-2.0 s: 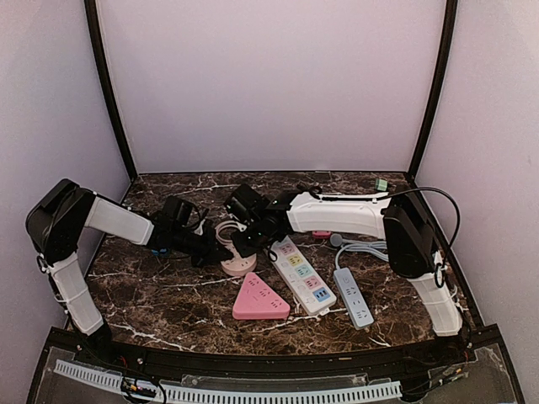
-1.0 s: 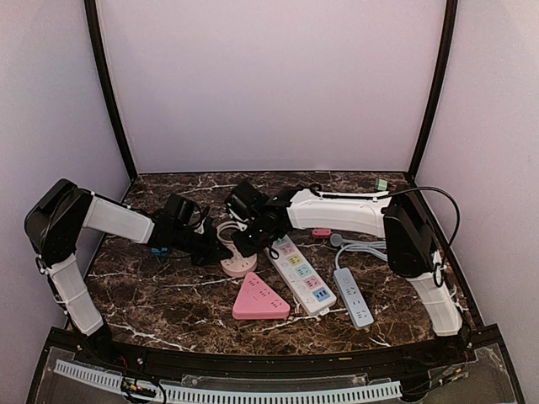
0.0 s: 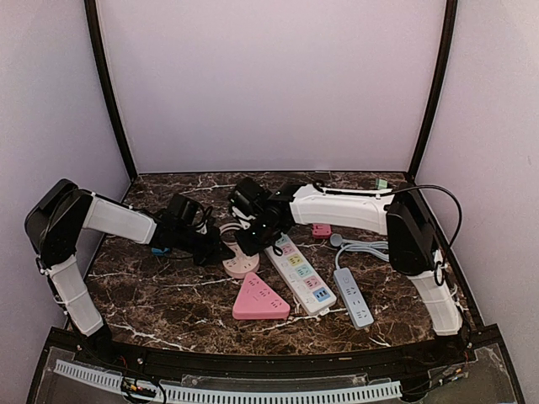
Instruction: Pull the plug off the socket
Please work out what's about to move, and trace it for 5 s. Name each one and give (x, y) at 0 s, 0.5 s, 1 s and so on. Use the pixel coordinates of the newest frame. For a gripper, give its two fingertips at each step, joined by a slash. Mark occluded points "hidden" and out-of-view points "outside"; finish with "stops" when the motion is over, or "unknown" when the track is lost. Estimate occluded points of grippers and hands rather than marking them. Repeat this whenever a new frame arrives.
white plug adapter: (242, 252) (242, 254) (245, 249) (240, 244) (231, 250) (228, 254) (229, 254) (231, 254) stops
round pink socket: (241, 263) (242, 263) (244, 260) (237, 255) (229, 260) (227, 264) stops
robot's left gripper: (231, 257)/(231, 257) (231, 255)/(231, 255) (224, 263)/(224, 263) (211, 260)/(211, 259) (223, 250)/(223, 249) (230, 269)/(230, 268) (229, 269)/(229, 268) (230, 270)/(230, 270) (230, 271)/(230, 271) (230, 263)/(230, 263) (230, 265)/(230, 265)
robot's right gripper: (244, 251)/(251, 247) (243, 251)/(251, 246) (244, 245)/(251, 241) (241, 239)/(248, 235) (231, 248)/(239, 244) (229, 252)/(237, 248) (229, 253)/(236, 249) stops

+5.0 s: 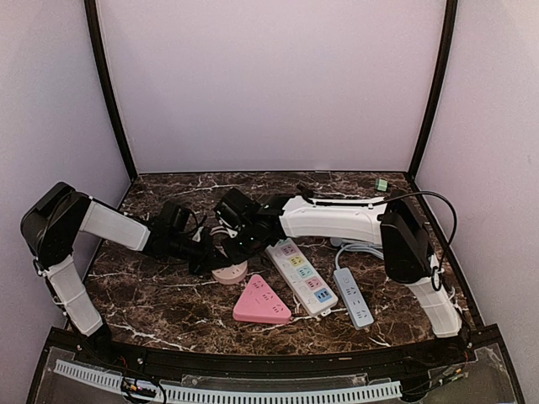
white plug adapter: (232, 258) (232, 258) (235, 258) (236, 258) (237, 258) (237, 255) (224, 234) (232, 198) (265, 184) (265, 192) (271, 201)
robot's left gripper: (230, 265)/(230, 265) (229, 267)/(230, 267) (229, 267)/(229, 267) (229, 267)/(229, 267) (230, 267)/(230, 267) (230, 268)/(230, 268) (230, 268)/(230, 268) (230, 264)/(230, 264) (230, 244)/(232, 242) (228, 234)/(230, 232) (227, 234)/(230, 231)
robot's right gripper: (231, 256)/(239, 252) (232, 255)/(239, 251) (233, 255)/(240, 251) (234, 255)/(241, 251) (235, 255)/(242, 251) (236, 255)/(243, 251) (230, 249)/(237, 244) (230, 196)/(238, 193) (266, 183)/(271, 184) (266, 191)/(271, 193) (272, 201)/(278, 204)

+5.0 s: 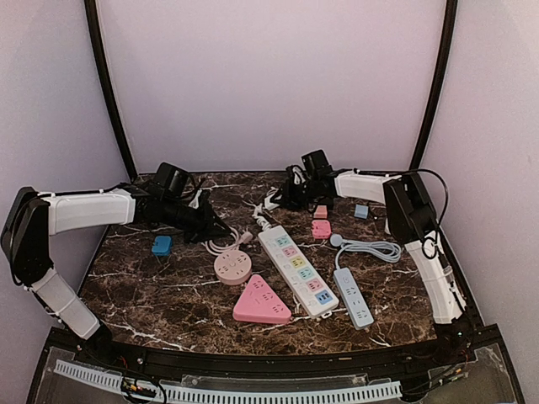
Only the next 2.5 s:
robot's left gripper: (227, 234)/(230, 231) (227, 234)/(230, 231) (218, 220)/(234, 208) (188, 185)/(214, 175) (167, 198)/(195, 191) (142, 196)/(170, 192)
robot's right gripper: (272, 201)/(278, 204) (275, 193)/(288, 200) (291, 176)/(315, 182) (340, 180)/(367, 183) (384, 197)/(415, 198) (403, 200)/(432, 203)

